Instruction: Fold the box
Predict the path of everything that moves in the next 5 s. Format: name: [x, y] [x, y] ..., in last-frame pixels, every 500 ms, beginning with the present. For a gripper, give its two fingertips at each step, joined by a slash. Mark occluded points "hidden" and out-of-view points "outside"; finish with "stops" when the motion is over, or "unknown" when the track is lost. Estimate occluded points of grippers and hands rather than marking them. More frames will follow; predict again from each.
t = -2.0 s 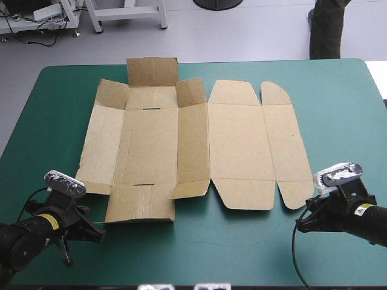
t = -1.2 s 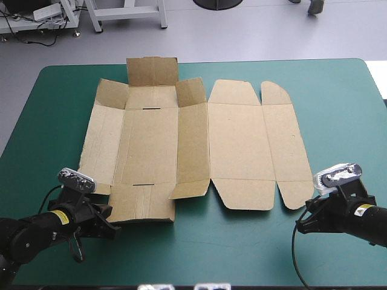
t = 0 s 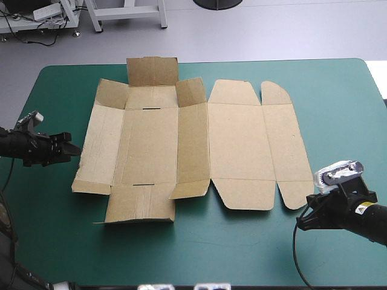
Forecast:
brown cardboard box: [190, 142] [191, 142] [191, 142] [194, 138] [187, 124] [178, 129] [180, 176] [187, 199] [194, 187] [195, 187] [187, 190]
left gripper: [81, 151]/[71, 159] [90, 149]/[83, 159] [110, 149]/[99, 159] [114, 144]/[111, 146] [107, 113]/[105, 115] [111, 94]/[109, 97] [136, 118]/[136, 122] [160, 121]/[159, 125] [176, 99]/[174, 105] [180, 101]/[179, 107] [174, 108]/[173, 112]
right gripper: [307, 198]/[299, 221] [307, 198]/[299, 221] [305, 202]/[298, 224] [304, 201]/[297, 223] [305, 187]/[297, 214] [311, 161]/[303, 195] [318, 140]/[310, 180] [317, 111]/[310, 147] [297, 82]/[294, 100] [270, 101]/[274, 106] [263, 118]/[267, 122]

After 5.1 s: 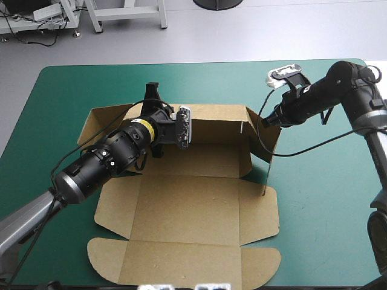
brown cardboard box: [185, 190] [184, 190] [183, 191] [183, 191] [183, 191] [183, 192] [183, 192] [183, 192] [184, 193] [184, 194] [193, 205]
left gripper: [173, 109]/[172, 113] [171, 105]/[171, 110] [171, 108]/[171, 112] [171, 110]/[170, 114] [170, 112]/[170, 116] [170, 113]/[170, 118] [171, 114]/[171, 119] [170, 114]/[170, 119] [171, 118]/[171, 122] [169, 119]/[169, 123] [181, 130]/[183, 143]
right gripper: [262, 121]/[265, 125] [257, 133]/[260, 137] [255, 147]/[258, 152] [253, 147]/[256, 152] [250, 147]/[253, 151] [242, 149]/[245, 154] [228, 155]/[231, 159] [220, 149]/[223, 154] [223, 142]/[227, 148] [233, 134]/[238, 140] [231, 135]/[238, 140]

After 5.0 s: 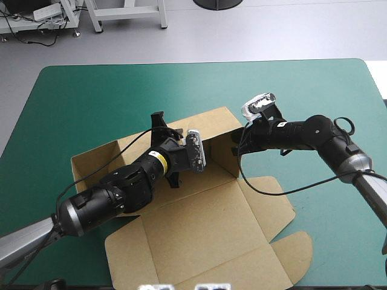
brown cardboard box: [193, 205] [192, 200] [203, 200] [219, 204] [223, 201] [227, 191] [228, 192] [229, 192] [229, 192] [225, 197] [236, 147]
left gripper: [182, 130]/[184, 144] [156, 130]/[172, 162] [115, 125]/[141, 152] [58, 111]/[86, 127] [53, 110]/[63, 128] [55, 113]/[63, 130] [51, 120]/[60, 135] [57, 125]/[66, 138] [76, 134]/[85, 142] [79, 134]/[88, 140] [67, 127]/[71, 132]
right gripper: [231, 135]/[238, 140] [234, 129]/[241, 135] [247, 130]/[253, 135] [262, 134]/[268, 137] [260, 128]/[266, 130] [244, 111]/[251, 111] [244, 119]/[253, 117] [250, 119]/[263, 117] [245, 134]/[261, 131] [243, 140]/[254, 137] [286, 89]/[292, 88]

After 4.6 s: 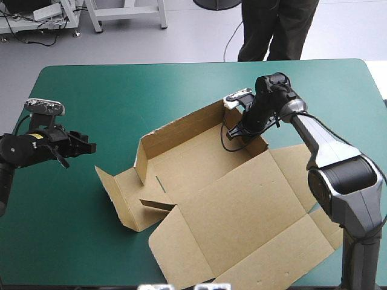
brown cardboard box: [224, 198] [240, 132] [233, 130] [235, 141] [229, 131] [225, 135] [222, 139] [215, 147] [207, 156] [200, 165] [191, 179]
left gripper: [79, 134]/[88, 139] [63, 125]/[65, 130] [113, 125]/[114, 130] [125, 114]/[126, 118] [133, 109]/[133, 113] [138, 106]/[139, 110] [143, 102]/[144, 108] [144, 105]/[145, 111] [145, 110]/[146, 117] [143, 116]/[142, 122] [138, 125]/[131, 128]
right gripper: [243, 140]/[252, 137] [298, 74]/[305, 74] [294, 70]/[300, 70] [285, 79]/[291, 79] [279, 77]/[285, 77] [269, 78]/[275, 78] [258, 80]/[264, 80] [249, 85]/[255, 85] [239, 92]/[245, 92] [233, 102]/[239, 102] [231, 121]/[237, 120]

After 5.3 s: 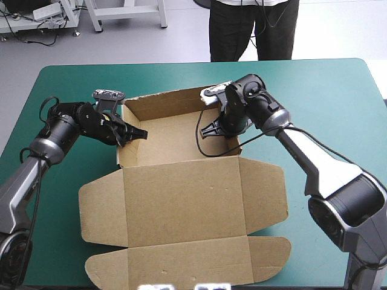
brown cardboard box: [185, 191] [188, 202] [188, 206] [187, 210] [187, 210] [187, 210] [187, 210] [187, 210] [187, 210] [215, 213] [273, 181]
left gripper: [134, 133]/[126, 134] [137, 151]/[128, 149] [140, 156]/[130, 154] [148, 159]/[127, 154] [146, 157]/[123, 153] [135, 136]/[110, 136] [85, 119]/[59, 112] [74, 177]/[50, 175] [74, 184]/[48, 182] [66, 184]/[42, 183] [63, 186]/[40, 184]
right gripper: [227, 134]/[233, 133] [233, 152]/[239, 151] [233, 158]/[241, 156] [226, 162]/[249, 155] [226, 159]/[250, 152] [233, 146]/[256, 141] [243, 118]/[255, 137] [233, 125]/[243, 141] [224, 153]/[245, 149] [237, 148]/[247, 144] [300, 113]/[308, 110]

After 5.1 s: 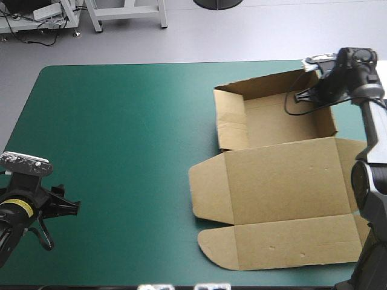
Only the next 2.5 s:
brown cardboard box: [285, 173] [326, 176] [332, 175] [339, 172] stops
left gripper: [62, 186]/[39, 184] [61, 185]/[38, 184] [62, 187]/[39, 185] [63, 186]/[40, 184] [66, 180]/[43, 178] [77, 185]/[52, 182]
right gripper: [315, 105]/[322, 103] [365, 123]/[374, 122] [365, 118]/[379, 116] [363, 95]/[381, 100] [338, 90]/[341, 124] [307, 177]/[310, 205]

